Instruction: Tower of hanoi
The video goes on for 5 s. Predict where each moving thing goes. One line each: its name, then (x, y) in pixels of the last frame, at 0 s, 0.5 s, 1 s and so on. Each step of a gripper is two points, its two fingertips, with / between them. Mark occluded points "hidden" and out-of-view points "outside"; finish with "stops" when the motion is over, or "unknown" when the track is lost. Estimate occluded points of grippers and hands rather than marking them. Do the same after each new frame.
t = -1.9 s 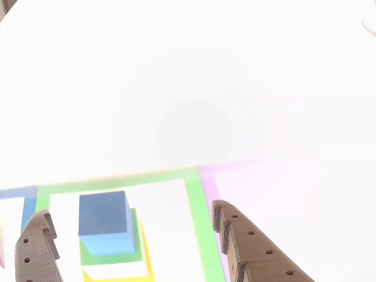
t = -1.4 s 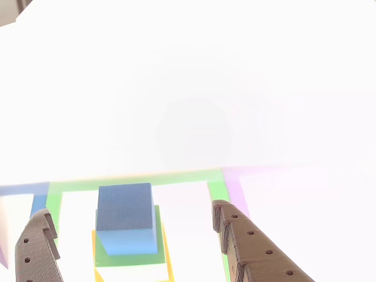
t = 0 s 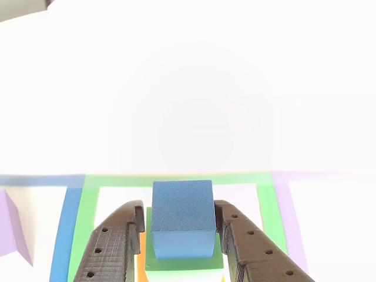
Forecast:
green cube: (184, 247) (184, 247) (204, 273) (231, 212) (267, 178) (309, 213) hidden hidden hidden hidden hidden
robot gripper: (140, 202)/(217, 202) (150, 202)/(217, 202) (150, 202)/(217, 202) (150, 203)/(217, 202) (150, 202)/(217, 202) (150, 202)/(217, 201) (150, 202)/(217, 201) (150, 202)/(217, 201) (150, 202)/(217, 201) (150, 202)/(217, 201) (124, 202)/(217, 201)

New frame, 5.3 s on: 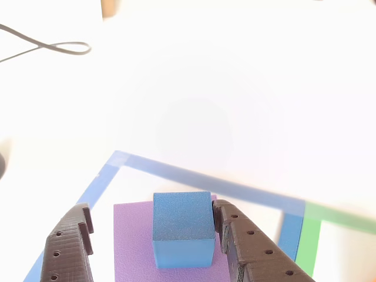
small blue cube: (183, 230) (142, 206) (100, 183) (72, 165) (36, 165) (2, 214) hidden hidden hidden hidden hidden
green cube: hidden hidden (215, 202) (179, 170) (141, 157) (114, 213) (107, 246) (118, 246) (128, 250) (139, 241) (145, 228)
robot gripper: (85, 204)/(216, 201) (130, 204)/(215, 201) (175, 204)/(215, 201) (184, 205)/(215, 202) (125, 204)/(216, 202) (31, 214)/(216, 202) (18, 217)/(216, 201) (18, 217)/(216, 201) (18, 217)/(216, 201) (19, 216)/(216, 201) (28, 214)/(216, 201)

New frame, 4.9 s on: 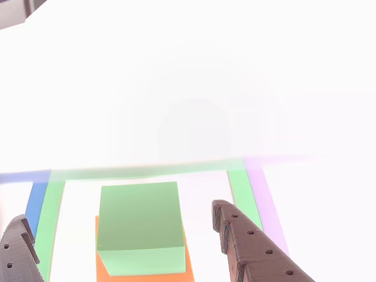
small blue cube: hidden hidden hidden hidden (1, 236) (14, 267) (35, 240) (10, 237) hidden hidden hidden
green cube: (142, 229) (158, 226) (168, 225) (172, 225) stops
robot gripper: (23, 215)/(216, 201) (46, 210)/(216, 201) (98, 203)/(215, 201) (126, 201)/(217, 201) stops

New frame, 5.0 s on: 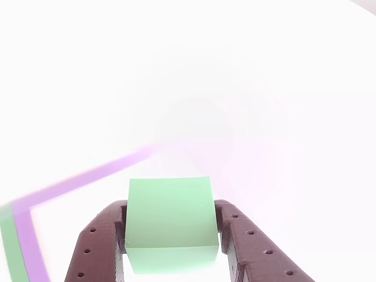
small blue cube: hidden hidden hidden hidden hidden hidden (42, 166) (83, 171) (123, 176) (129, 206) (133, 219)
green cube: (172, 225) (172, 225) (171, 225) (171, 229) (179, 231) (217, 180) (257, 148) (310, 192) (362, 236) hidden hidden
robot gripper: (126, 201)/(217, 201) (126, 200)/(217, 201) (124, 200)/(217, 201) (107, 202)/(216, 201) (84, 205)/(216, 202) (140, 205)/(216, 202) (172, 206)/(216, 202) (113, 208)/(216, 202) (54, 210)/(216, 201) (39, 211)/(216, 201) (39, 211)/(216, 201)

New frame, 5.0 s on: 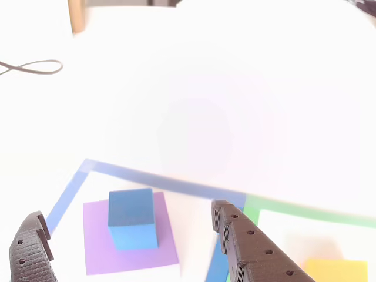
small blue cube: (133, 219) (143, 232) (151, 226) (165, 226) (177, 228) (183, 228) stops
green cube: hidden hidden hidden hidden hidden hidden hidden hidden (267, 207) (201, 177) (148, 197)
robot gripper: (39, 211)/(216, 201) (39, 211)/(216, 201) (39, 211)/(216, 201) (50, 209)/(215, 201) (108, 204)/(215, 201) (147, 201)/(216, 201) (150, 202)/(217, 201) stops

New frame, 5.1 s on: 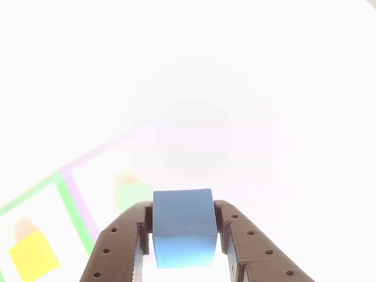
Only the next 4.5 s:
small blue cube: (184, 229) (184, 229) (184, 229) (184, 229) (184, 229) (184, 229) (184, 229) (184, 229) (182, 234) (182, 256)
green cube: (139, 204) (161, 248) (168, 253) (171, 256) (170, 262) (170, 263) (172, 261) (178, 259) (178, 261) (179, 271)
robot gripper: (150, 202)/(216, 201) (150, 202)/(216, 201) (150, 202)/(216, 201) (150, 202)/(216, 201) (150, 202)/(216, 201) (150, 202)/(216, 201) (150, 202)/(216, 201) (145, 201)/(216, 201) (120, 201)/(215, 201) (96, 203)/(216, 201)

